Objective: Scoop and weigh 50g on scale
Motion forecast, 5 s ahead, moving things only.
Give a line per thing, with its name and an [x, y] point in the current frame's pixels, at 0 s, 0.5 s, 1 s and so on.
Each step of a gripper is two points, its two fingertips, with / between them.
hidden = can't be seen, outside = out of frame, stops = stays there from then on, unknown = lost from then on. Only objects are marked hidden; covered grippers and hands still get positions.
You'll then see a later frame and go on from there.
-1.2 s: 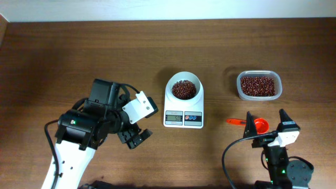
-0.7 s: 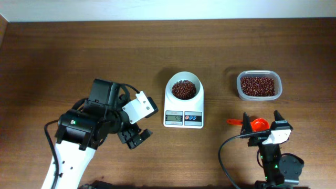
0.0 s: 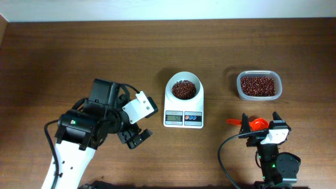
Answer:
robot's left gripper: [136, 108]/[151, 134] [136, 108]/[151, 134] [136, 108]/[151, 134] [136, 108]/[151, 134] [128, 133]/[142, 159] [107, 146]/[127, 175] [94, 166]/outside [90, 170]/outside [95, 184]/outside [81, 123]/[115, 126] [88, 113]/[118, 114]

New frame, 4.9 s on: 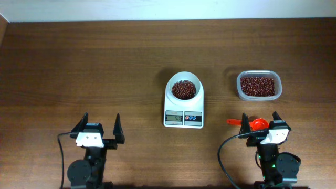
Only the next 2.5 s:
robot's left gripper: [88, 114]/[117, 114] [102, 114]/[130, 117] stops

